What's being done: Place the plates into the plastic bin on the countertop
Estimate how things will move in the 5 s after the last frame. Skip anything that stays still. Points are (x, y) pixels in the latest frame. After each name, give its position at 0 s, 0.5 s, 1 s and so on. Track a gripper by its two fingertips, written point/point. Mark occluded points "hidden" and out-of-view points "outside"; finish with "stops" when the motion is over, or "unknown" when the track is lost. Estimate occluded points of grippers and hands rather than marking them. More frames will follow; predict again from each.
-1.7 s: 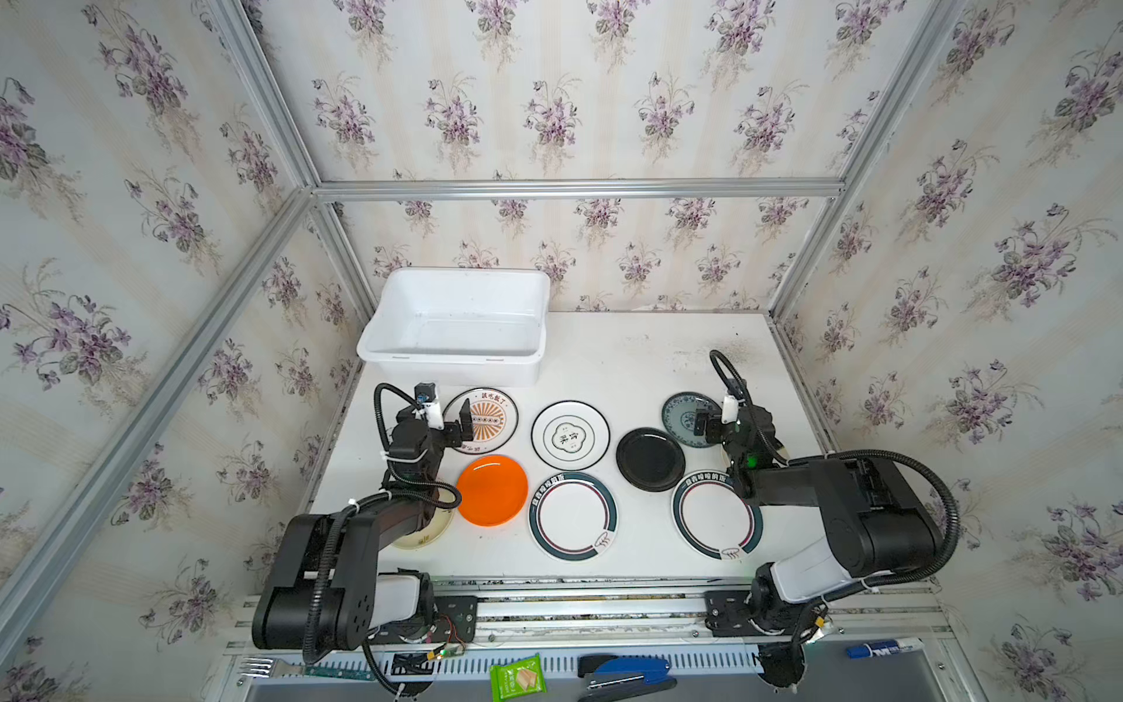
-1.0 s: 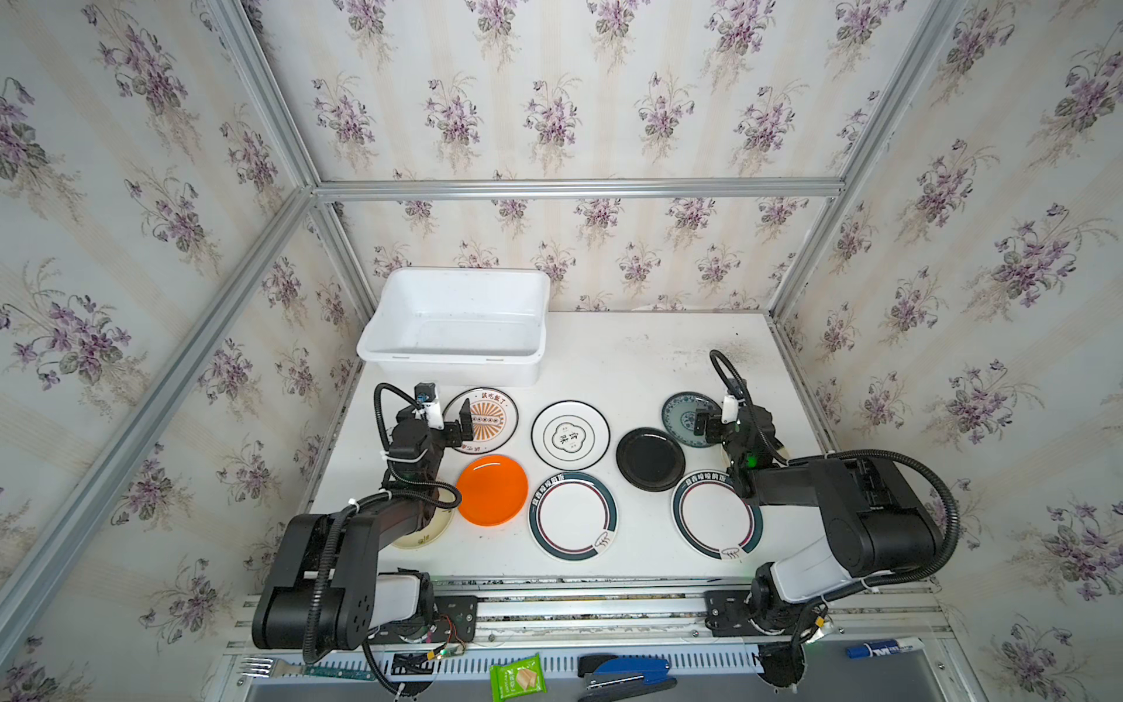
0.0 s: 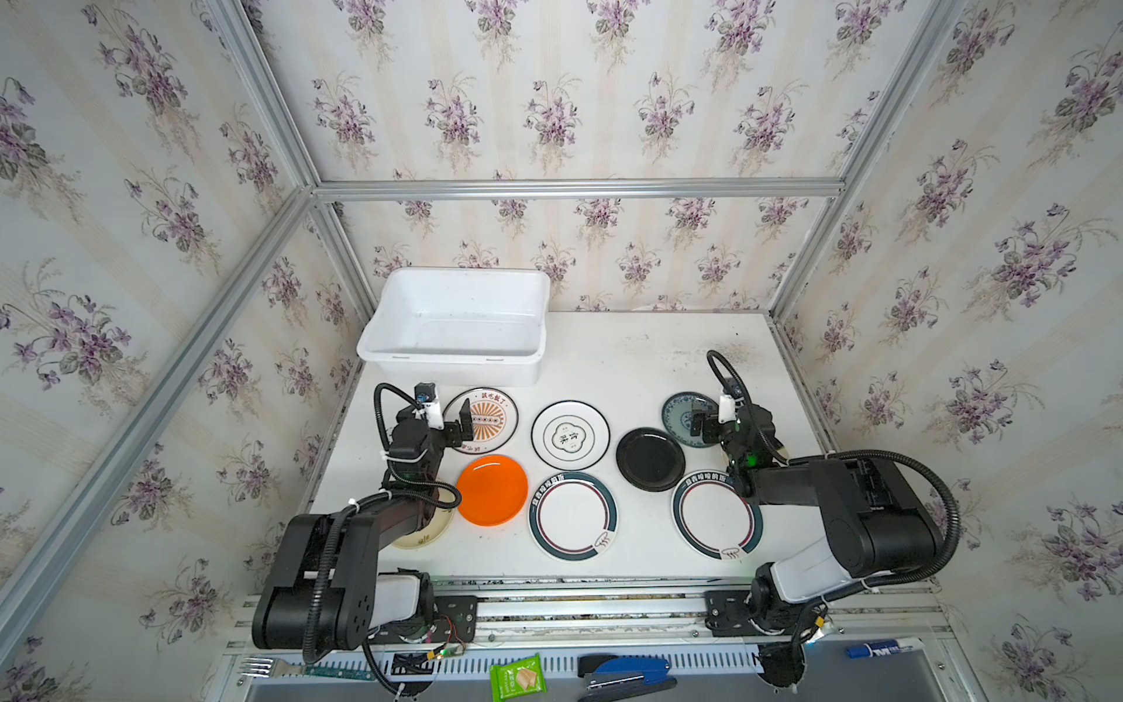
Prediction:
robot's left gripper: (425, 401)/(468, 402) (416, 395)/(461, 394) (413, 397)/(460, 388) (456, 409)/(500, 406) (469, 414)/(512, 415) stops
robot's right gripper: (693, 404)/(735, 401) (697, 392)/(742, 390) (709, 382)/(755, 390) (730, 433)/(774, 455) (725, 468)/(764, 491) (722, 491)/(764, 517) (721, 498)/(761, 526) (724, 487)/(764, 516) (730, 503)/(775, 534) (719, 508)/(759, 539) (725, 515)/(752, 539)

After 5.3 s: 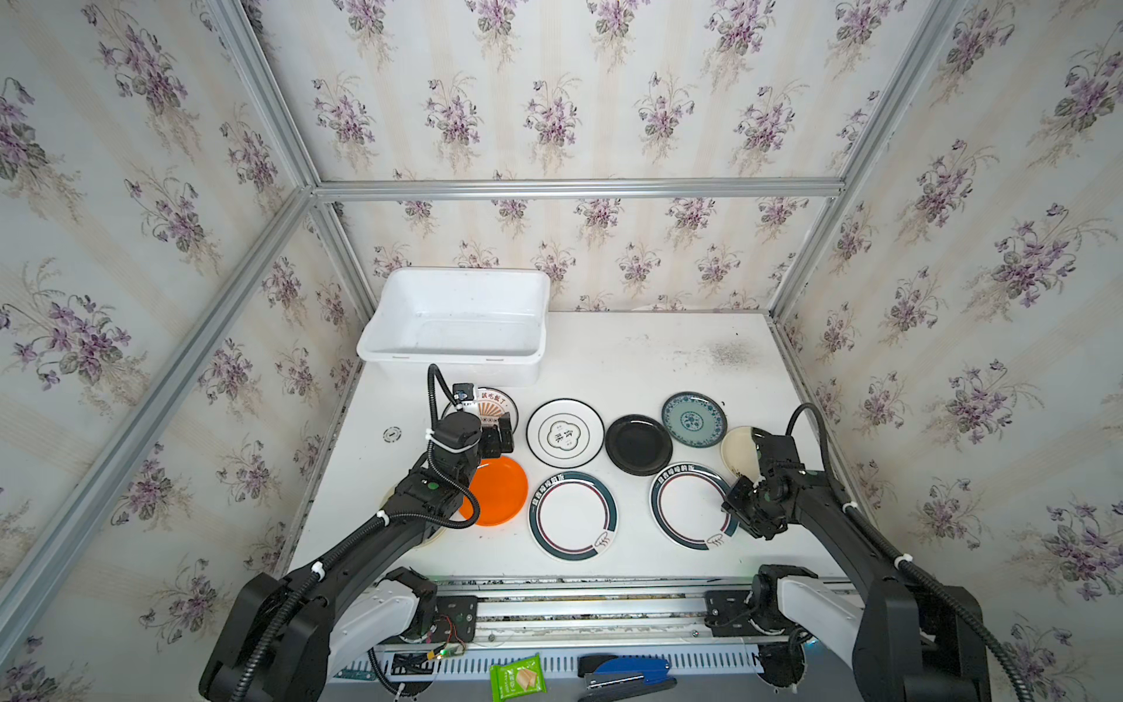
white plate with green lettered rim: (695, 505) (685, 493) (683, 486) (683, 483) (686, 481) (686, 472) (690, 467) (688, 442) (683, 423) (676, 411) (658, 395)
black plate: (639, 444) (633, 434) (632, 432) (630, 423) (630, 423) (630, 423) (630, 423) (626, 412) stops
robot's left gripper: (464, 417)/(508, 415) (465, 418)/(509, 416) (465, 418)/(508, 416) (465, 418)/(509, 417) (467, 418)/(510, 417) (470, 417)/(513, 417) (478, 410)/(520, 408) (505, 401)/(543, 398) (521, 397)/(558, 394) (551, 394)/(587, 392) (577, 388)/(606, 386)
robot's right gripper: (722, 512)/(737, 527) (714, 500)/(724, 510) (717, 503)/(723, 510) (718, 503)/(722, 508) (722, 502)/(726, 505) (725, 486)/(728, 489) (728, 475)/(731, 478) (726, 452)/(728, 454) (723, 434)/(725, 437) (716, 423)/(718, 426) (695, 406)/(697, 409)

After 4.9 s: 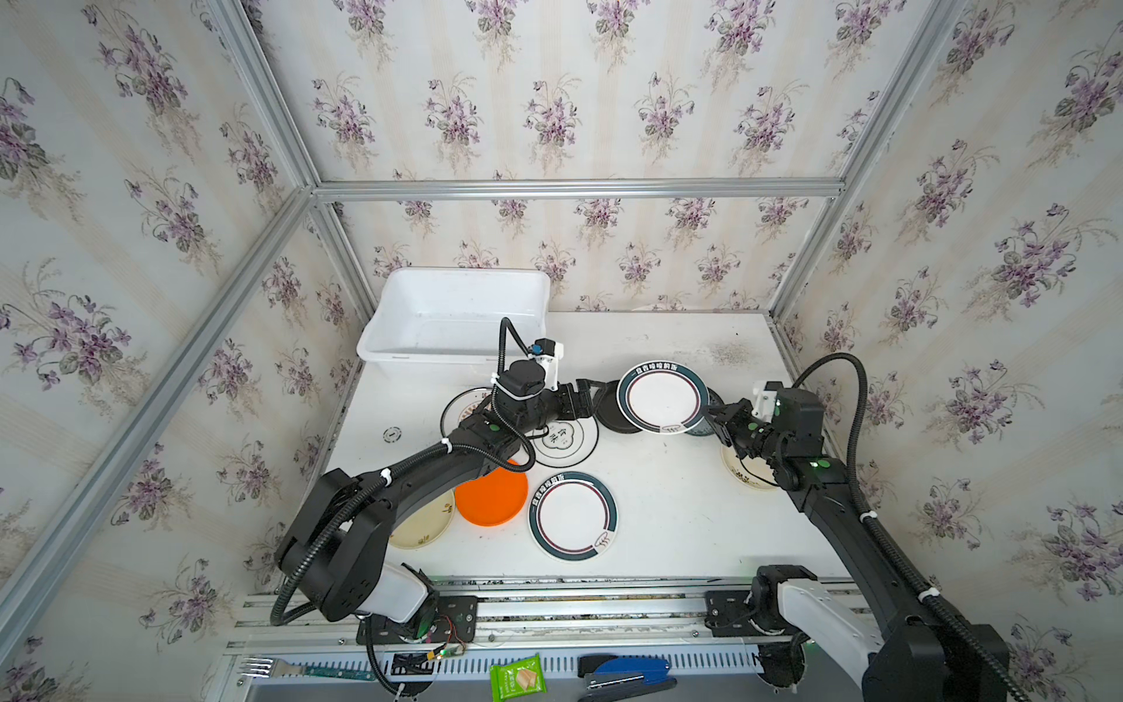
white plate with green lettered rim: (663, 397) (638, 390) (625, 385) (625, 381) (618, 381) (593, 358) (511, 326) (483, 302) (490, 328) (495, 337) (505, 344)
robot's left gripper: (574, 388)/(605, 386) (577, 387)/(603, 384) (587, 387)/(601, 385) (597, 378)/(598, 377) (588, 377)/(589, 376) (564, 355)/(566, 354) (485, 330)/(487, 329) (465, 301)/(467, 300) (472, 323)/(473, 322) (476, 331)/(478, 330) (473, 334)/(483, 329)
robot's right gripper: (702, 408)/(703, 411) (671, 400)/(672, 402) (664, 395)/(665, 397) (660, 399)/(661, 401) (656, 385)/(670, 403) (659, 386)/(675, 402) (670, 396)/(690, 410) (672, 403)/(695, 417) (671, 411)/(697, 423) (675, 413)/(702, 424) (679, 413)/(706, 426)

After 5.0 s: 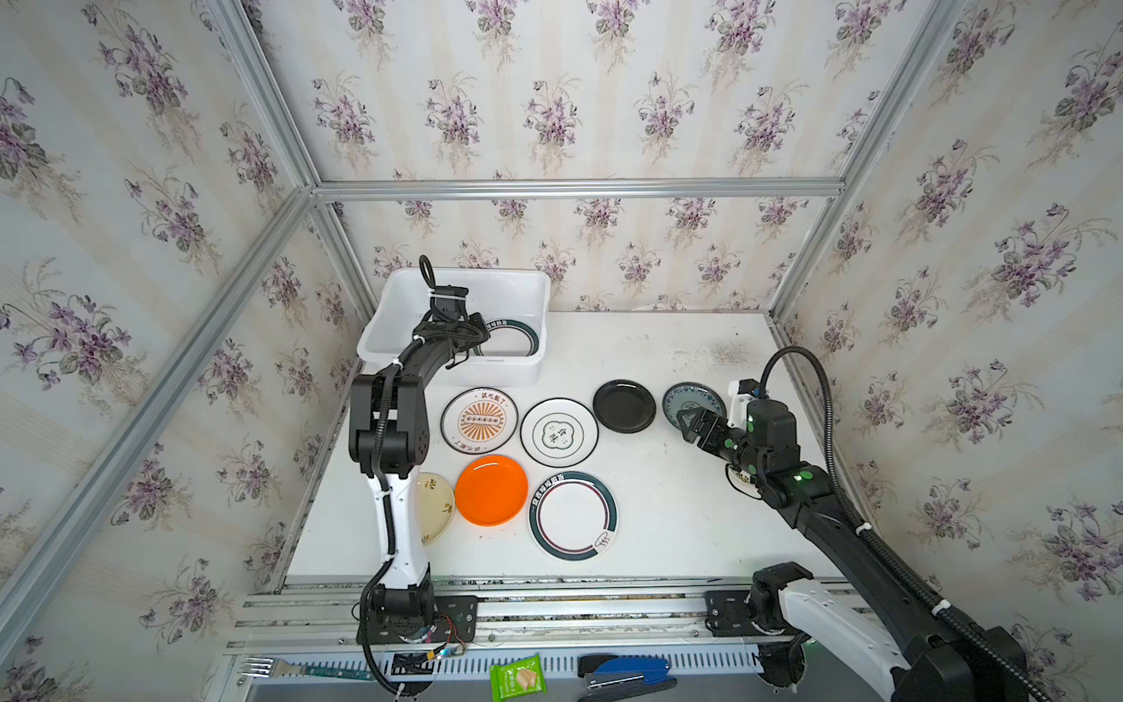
cream plate with dark patch: (755, 458) (755, 458) (755, 458) (755, 458) (755, 457) (755, 457) (753, 454) (742, 451) (736, 450) (739, 448) (732, 433)
robot's left gripper: (473, 334)/(483, 329) (464, 324)/(498, 311) (472, 331)/(508, 319) (493, 368)/(528, 360) (495, 372)/(528, 366) (499, 368)/(531, 362) (499, 367)/(531, 361) (503, 366)/(534, 360) (506, 367)/(536, 361) (511, 369)/(540, 363) (520, 363)/(550, 358)
robot's right gripper: (679, 413)/(706, 426) (703, 415)/(732, 436) (739, 439)/(768, 470) (752, 457)/(778, 489) (747, 466)/(769, 495) (748, 479)/(757, 497) (750, 479)/(754, 492) (749, 478)/(751, 485) (754, 478)/(755, 481) (756, 475)/(757, 479) (754, 463)/(756, 466)

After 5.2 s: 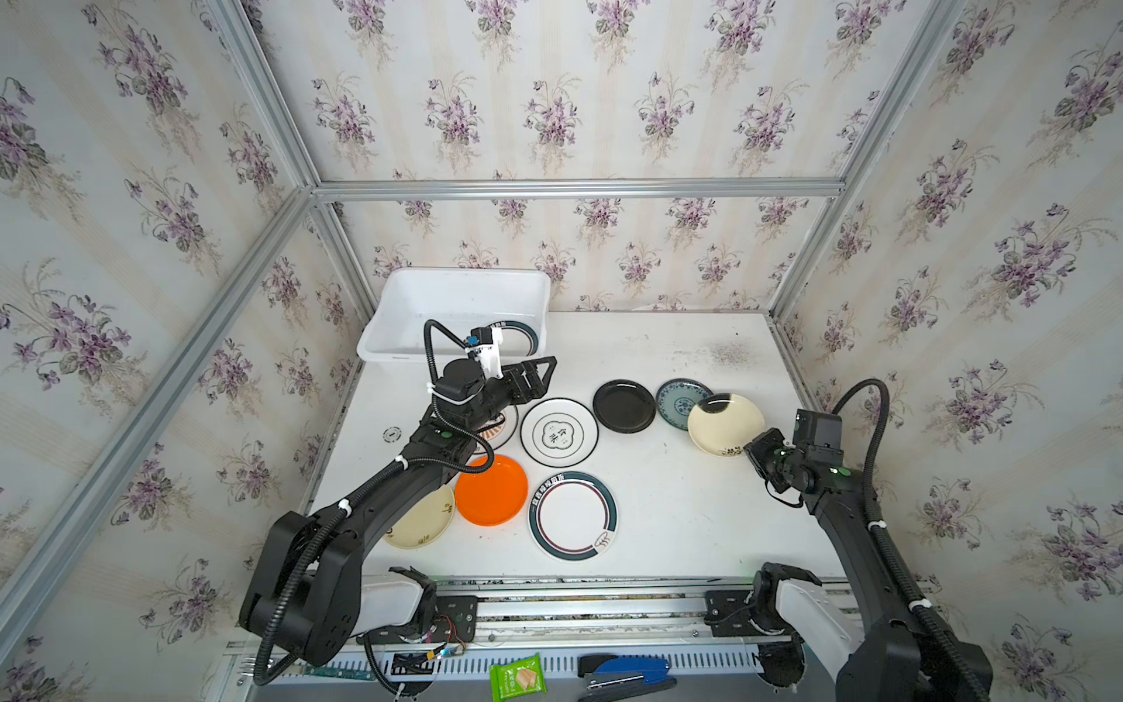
cream plate with dark patch: (726, 425) (682, 411) (639, 410) (602, 407) (584, 391) (577, 380) (577, 377) (578, 366) (560, 342) (522, 320) (499, 328)
robot's left gripper: (524, 365)/(554, 360) (520, 383)/(553, 377) (517, 427)/(551, 420) (522, 421)/(554, 411) (539, 398)/(569, 385) (555, 387)/(567, 382) (560, 383)/(562, 382) (562, 373)/(564, 371) (544, 349)/(546, 348) (498, 317)/(500, 316) (479, 330)/(482, 328)
robot's right gripper: (748, 448)/(750, 451) (713, 426)/(716, 428) (663, 428)/(665, 429) (633, 422)/(635, 424) (610, 405)/(611, 407) (602, 396)/(603, 398) (602, 397)/(603, 399) (604, 380)/(614, 400) (625, 383)/(650, 396) (651, 405)/(685, 411) (662, 412)/(699, 420)

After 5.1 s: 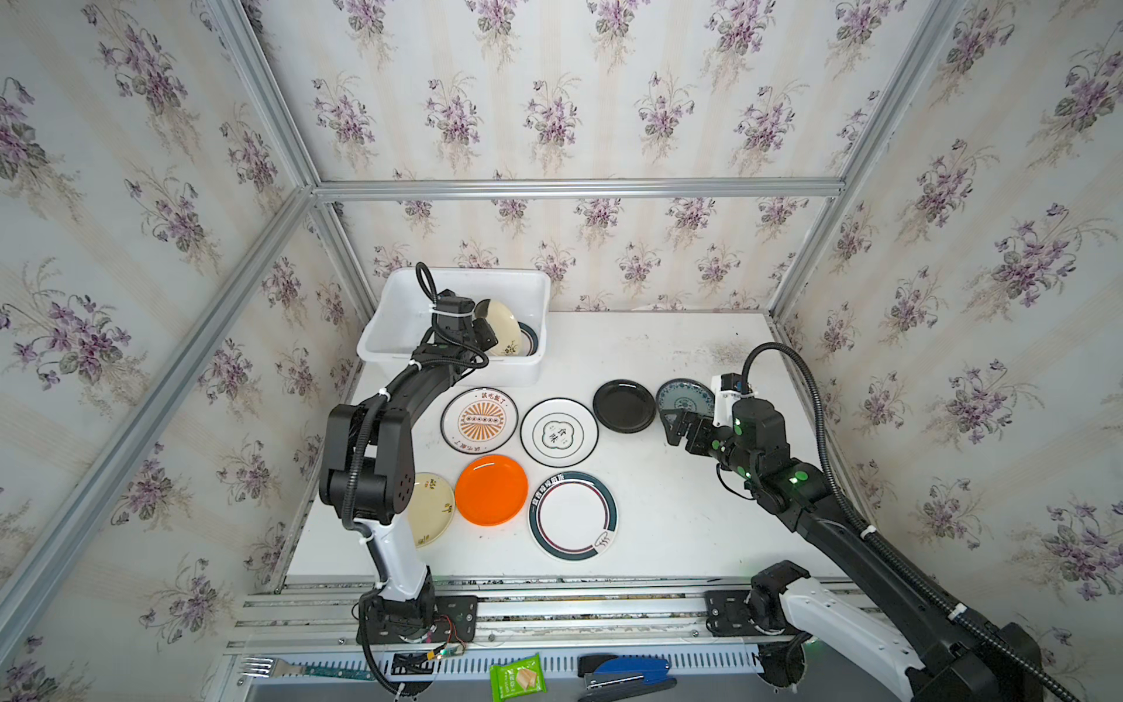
robot's left gripper: (482, 332)/(485, 331) (488, 331)/(491, 329) (491, 329)/(494, 328) (489, 317)/(492, 315) (491, 325)/(494, 324) (496, 332)/(502, 329) (487, 332)/(509, 322) (476, 327)/(510, 314) (478, 329)/(514, 316) (498, 364)/(533, 352) (504, 399)/(538, 392)
robot's right gripper: (662, 413)/(699, 420) (661, 414)/(698, 422) (660, 415)/(697, 423) (660, 415)/(697, 424) (660, 415)/(697, 425) (659, 417)/(697, 428) (662, 416)/(699, 427) (668, 416)/(707, 429) (684, 413)/(721, 431) (704, 422)/(739, 445) (698, 428)/(731, 449)

